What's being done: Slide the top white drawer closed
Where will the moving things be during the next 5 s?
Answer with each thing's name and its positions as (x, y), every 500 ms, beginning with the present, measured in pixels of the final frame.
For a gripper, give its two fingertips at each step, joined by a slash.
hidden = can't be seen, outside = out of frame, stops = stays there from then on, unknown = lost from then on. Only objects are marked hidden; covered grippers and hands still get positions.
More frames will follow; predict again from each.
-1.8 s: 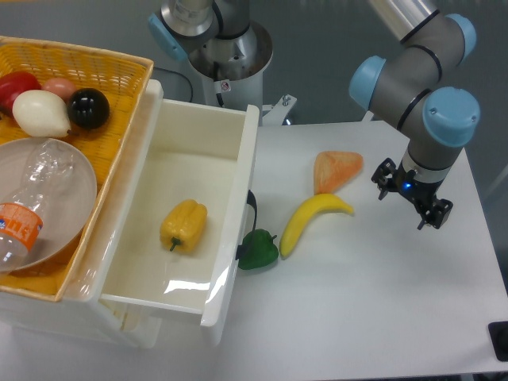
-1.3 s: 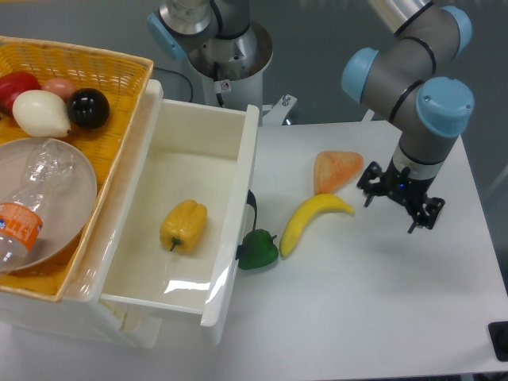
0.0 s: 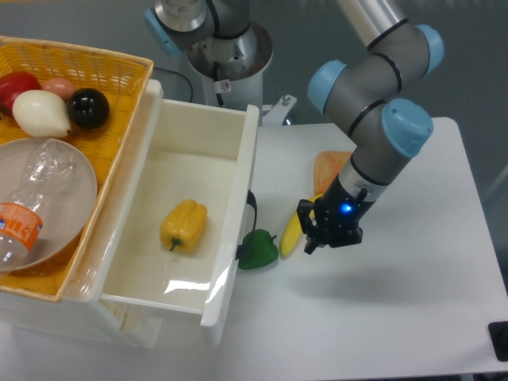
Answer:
white drawer with black handle: (184, 213) (184, 213) (184, 213) (184, 213) (184, 213) (184, 213) (184, 213) (183, 213) (180, 212) (177, 211) (173, 210)
yellow bell pepper: (183, 225) (183, 225) (183, 225) (183, 225) (183, 225) (183, 225) (183, 225) (182, 225) (178, 224) (172, 223) (165, 221)
gripper: (309, 250)/(309, 250) (279, 240)/(279, 240) (283, 238)/(283, 238) (276, 235)/(276, 235) (269, 234)/(269, 234) (263, 227)/(263, 227) (257, 224)/(257, 224) (255, 223)/(255, 223) (251, 222)/(251, 222) (243, 220)/(243, 220) (236, 218)/(236, 218)

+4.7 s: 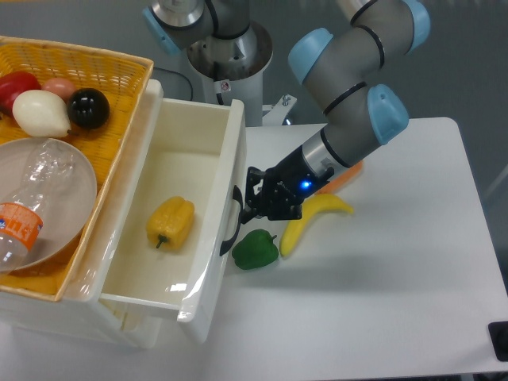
white drawer with black handle: (176, 211) (171, 210) (166, 208) (161, 207) (157, 206) (153, 205) (149, 204) (145, 203) (141, 202) (138, 201) (134, 200)
yellow bell pepper: (171, 223) (163, 221) (154, 220) (146, 218) (139, 217) (132, 216) hidden hidden hidden hidden hidden
gripper: (242, 219)/(242, 219) (233, 216)/(233, 216) (226, 216)/(226, 216) (216, 211)/(216, 211) (208, 210)/(208, 210) (202, 210)/(202, 210) (194, 209)/(194, 209) (187, 208)/(187, 208) (181, 206)/(181, 206) (177, 205)/(177, 205) (172, 205)/(172, 205)

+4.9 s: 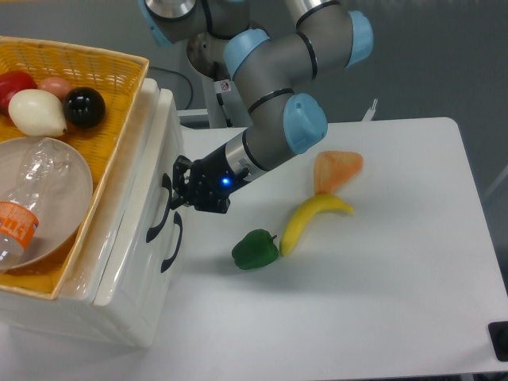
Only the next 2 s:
gripper: (172, 205)/(172, 205) (175, 206)/(174, 205) (216, 216)/(202, 204) (331, 231)/(292, 206) (407, 207)/(370, 181)

